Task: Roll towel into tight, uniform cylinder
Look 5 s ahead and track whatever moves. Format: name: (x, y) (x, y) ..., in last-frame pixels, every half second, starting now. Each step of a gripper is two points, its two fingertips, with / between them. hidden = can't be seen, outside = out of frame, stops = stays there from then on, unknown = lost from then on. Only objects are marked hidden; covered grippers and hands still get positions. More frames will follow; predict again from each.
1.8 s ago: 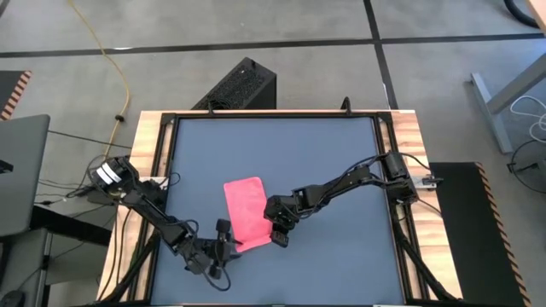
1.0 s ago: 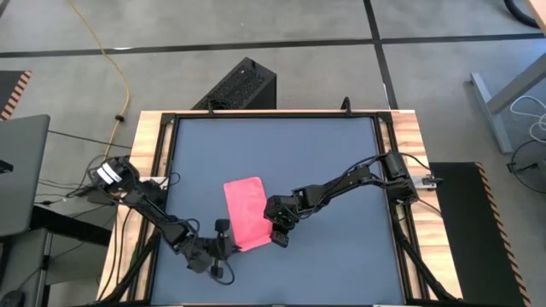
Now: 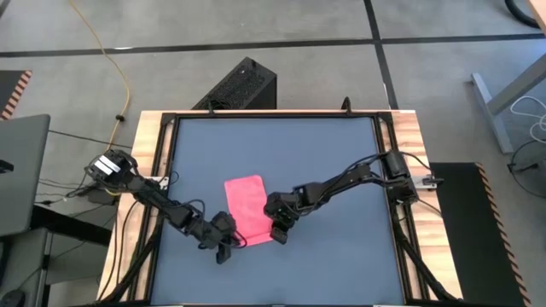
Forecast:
robot's left gripper: (236, 243)/(236, 243) (237, 242)/(237, 242) (237, 242)/(237, 242) (237, 242)/(237, 242) (237, 243)/(237, 243) (238, 243)/(238, 244) (233, 241)/(233, 243) (239, 244)/(238, 248) (244, 239)/(241, 249) (243, 236)/(241, 246) (242, 230)/(240, 240)
robot's right gripper: (272, 233)/(273, 231) (271, 232)/(271, 228) (272, 244)/(270, 239) (273, 246)/(269, 236) (271, 239)/(268, 230) (272, 230)/(272, 229) stops

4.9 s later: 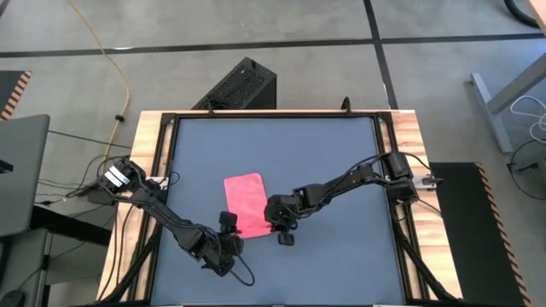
robot's left gripper: (243, 232)/(241, 242) (240, 235)/(240, 238) (238, 245)/(238, 245) (231, 240)/(231, 240) (231, 240)/(231, 240) (232, 239)/(232, 239) (232, 239)/(232, 239) (232, 239)/(232, 240) (231, 239)/(230, 242) (228, 229)/(227, 233) (232, 241)/(230, 246)
robot's right gripper: (272, 230)/(272, 229) (272, 230)/(272, 229) (273, 234)/(273, 233) (269, 230)/(269, 229) (270, 229)/(272, 224) (267, 238)/(265, 230) (265, 236)/(264, 229) (265, 233)/(264, 227) (263, 232)/(263, 232) stops

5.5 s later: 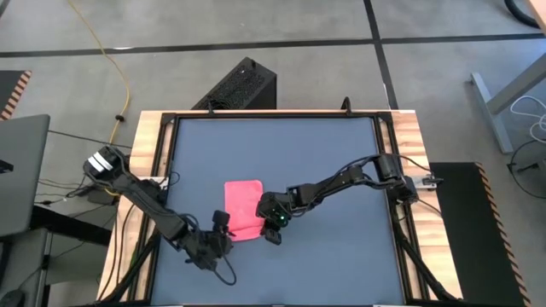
robot's left gripper: (237, 236)/(235, 246) (235, 233)/(234, 241) (230, 242)/(230, 242) (226, 242)/(226, 242) (227, 237)/(227, 239) (231, 228)/(230, 232) (240, 236)/(239, 239) (248, 234)/(248, 234) (246, 231)/(246, 231) (247, 225)/(247, 225) (246, 225)/(246, 225)

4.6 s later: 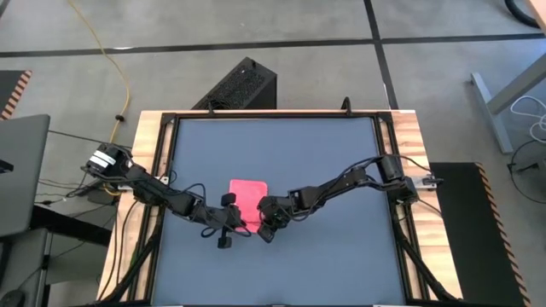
robot's left gripper: (246, 225)/(246, 225) (246, 225)/(246, 225) (246, 221)/(246, 221) (246, 220)/(246, 220) (246, 221)/(246, 221) (247, 221)/(247, 221) (245, 226)/(245, 226) (248, 224)/(248, 224) (242, 234)/(241, 236) stops
robot's right gripper: (259, 233)/(261, 230) (262, 227)/(264, 223) (262, 236)/(262, 231) (261, 228)/(260, 220) (260, 227)/(257, 214) (259, 224)/(258, 219) (258, 232)/(258, 231) (260, 236)/(261, 236) stops

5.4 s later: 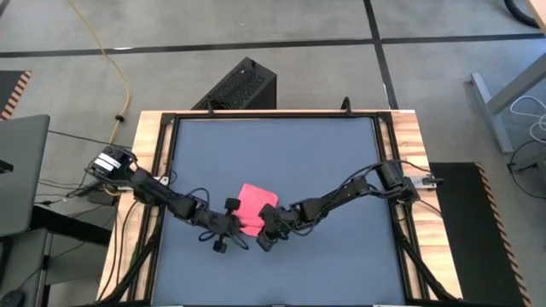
pink towel: (253, 210) (256, 211) (255, 211) (254, 211) (253, 211) (253, 211) (256, 215) (253, 218) (254, 220) (254, 224) (254, 227)
robot's left gripper: (244, 229)/(244, 230) (245, 232)/(245, 232) (244, 229)/(244, 230) (243, 226)/(243, 227) (242, 225)/(242, 226) (242, 224)/(242, 226) (246, 220)/(244, 226) (250, 208)/(248, 214) (250, 209)/(249, 213) (242, 218)/(242, 218) (241, 214)/(241, 214)
robot's right gripper: (260, 237)/(261, 235) (266, 239)/(270, 235) (261, 245)/(262, 236) (256, 236)/(257, 223) (254, 238)/(255, 226) (253, 233)/(254, 227) (253, 241)/(254, 239) (254, 243)/(255, 242) (256, 245)/(256, 244) (262, 246)/(262, 246) (260, 254)/(260, 253)

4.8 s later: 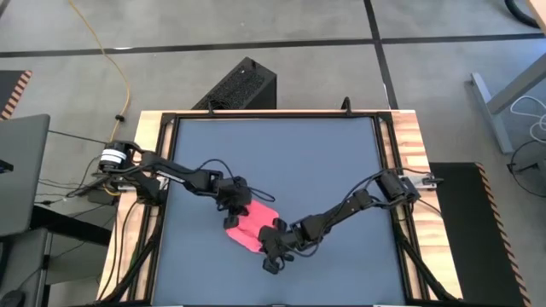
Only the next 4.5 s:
robot's left gripper: (242, 216)/(242, 216) (236, 221)/(236, 221) (234, 231)/(230, 239) (240, 230)/(235, 242) (238, 238)/(236, 242) (236, 239)/(236, 239) (235, 234)/(235, 234) (241, 228)/(241, 228) (241, 227)/(241, 227) (245, 231)/(245, 231)
robot's right gripper: (260, 252)/(260, 251) (259, 254)/(260, 253) (259, 253)/(259, 252) (259, 253)/(259, 252) (259, 252)/(259, 251) (261, 252)/(262, 250) (263, 256)/(265, 251) (260, 251)/(260, 245) (251, 248)/(251, 246) (255, 240)/(255, 239)

